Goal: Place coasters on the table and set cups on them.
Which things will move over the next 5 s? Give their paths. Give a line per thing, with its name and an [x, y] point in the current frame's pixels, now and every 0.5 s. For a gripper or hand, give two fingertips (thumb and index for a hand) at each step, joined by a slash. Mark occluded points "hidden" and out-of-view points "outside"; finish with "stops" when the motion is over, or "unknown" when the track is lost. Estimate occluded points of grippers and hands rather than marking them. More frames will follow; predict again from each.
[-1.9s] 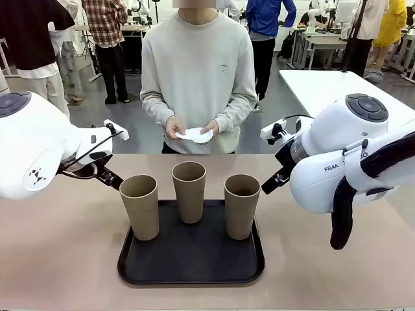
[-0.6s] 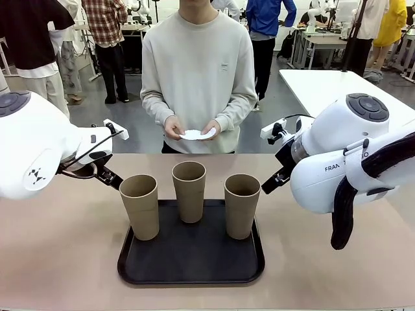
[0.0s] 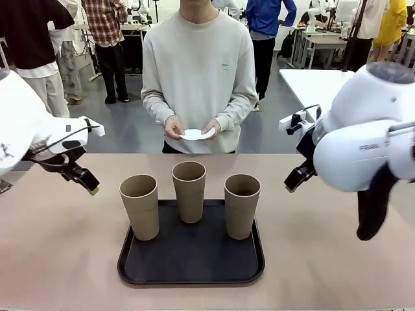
white paper coaster: [191, 135] [191, 135] [191, 135] [190, 135] [189, 135] [189, 135] [190, 134] [193, 134] [190, 130] [188, 143] [191, 163]
stack of white paper coasters: [202, 134] [202, 133] [201, 133] [200, 133] [199, 133] [200, 133] [200, 133] [203, 132] [202, 127] [198, 123] [198, 123]
hand on the right: [202, 133]/[204, 138] [202, 132]/[204, 138] [201, 132]/[204, 138] [200, 132]/[203, 138] [199, 132]/[202, 137] [200, 132]/[202, 137] [200, 132]/[203, 137] [203, 130]/[206, 136] [203, 126]/[202, 132] [200, 122]/[199, 128] [200, 122]/[198, 128]
robot's left gripper: [94, 193]/[72, 179] [70, 188]/[45, 175] [77, 192]/[52, 180] [27, 158]/[22, 176] outside outside outside stops
robot's right gripper: [313, 174]/[290, 189] [339, 184]/[310, 207] [335, 182]/[305, 202] outside/[403, 168] outside outside outside outside stops

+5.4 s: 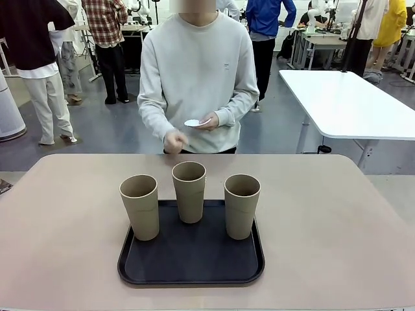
stack of white paper coasters: [197, 123] [190, 125] [184, 127] [187, 128] [193, 128] [197, 128] stops
hand on the left: [182, 142]/[188, 143] [180, 135]/[183, 138] [178, 128]/[179, 133] [182, 126]/[182, 132] [187, 126]/[188, 132] [190, 126]/[191, 132] stops
hand on the right: [200, 122]/[198, 128] [193, 124]/[191, 130] [186, 126]/[185, 132] [190, 125]/[188, 132] [196, 124]/[194, 132] [200, 126]/[197, 132] stops
robot's right gripper: outside outside outside outside outside outside outside [408, 176]/[385, 188] [410, 176]/[388, 186] [378, 135]/[382, 157] [332, 122]/[352, 150]

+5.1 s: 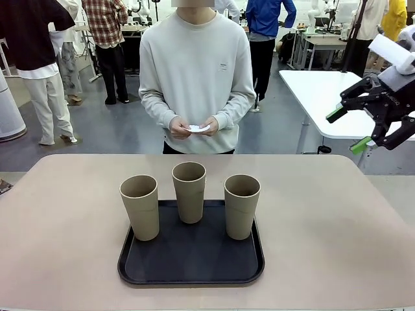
robot's right gripper: [330, 121]/[351, 149] [333, 124]/[349, 147] [331, 120]/[348, 145] [314, 157]/[328, 184] [300, 172]/[311, 195] [284, 185]/[296, 206] [284, 185]/[296, 206] [272, 193]/[284, 214] [258, 192]/[270, 213] [251, 195]/[264, 215] [251, 195]/[264, 215]

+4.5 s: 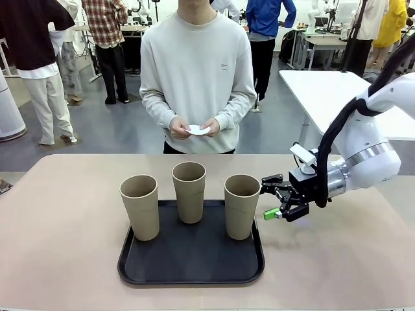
tall beige cup: [241, 206] [241, 206] [241, 206] [240, 205] [236, 203] [231, 201] [235, 204] [237, 206] [237, 209] [239, 195] [241, 170]
robot's right gripper: [251, 195]/[264, 215] [251, 195]/[264, 215] [249, 193]/[260, 213] [243, 195]/[253, 214] [234, 202]/[244, 221] [232, 203]/[242, 222] [232, 207]/[244, 226] [229, 208]/[242, 228] [229, 219]/[232, 223] [228, 204]/[239, 221] [234, 146]/[241, 162]

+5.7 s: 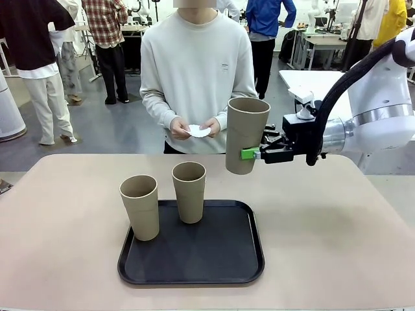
tall beige cup: [245, 134] [233, 113] [226, 108] [221, 107] [217, 113] [206, 124] [198, 137] [191, 150] [191, 153] stops
robot's right gripper: [235, 140]/[241, 153] [225, 121]/[229, 132] [221, 115]/[222, 122] [216, 114]/[217, 122] [216, 113]/[216, 121] [201, 131]/[202, 139] [196, 142]/[198, 150] [187, 156]/[190, 165] stops

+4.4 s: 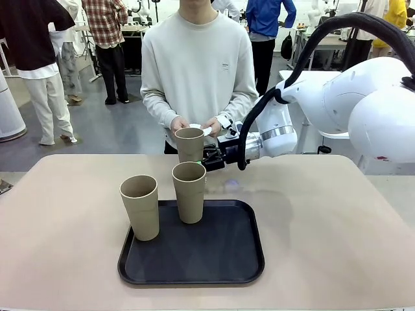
robot's right gripper: [187, 158]/[189, 167] [187, 158]/[188, 167] [187, 159]/[189, 168] [188, 161]/[189, 170] [189, 160]/[191, 171] [190, 160]/[193, 171] [195, 158]/[199, 169] [198, 157]/[203, 168] [215, 152]/[218, 165] [235, 145]/[223, 147] [244, 170]/[220, 171]

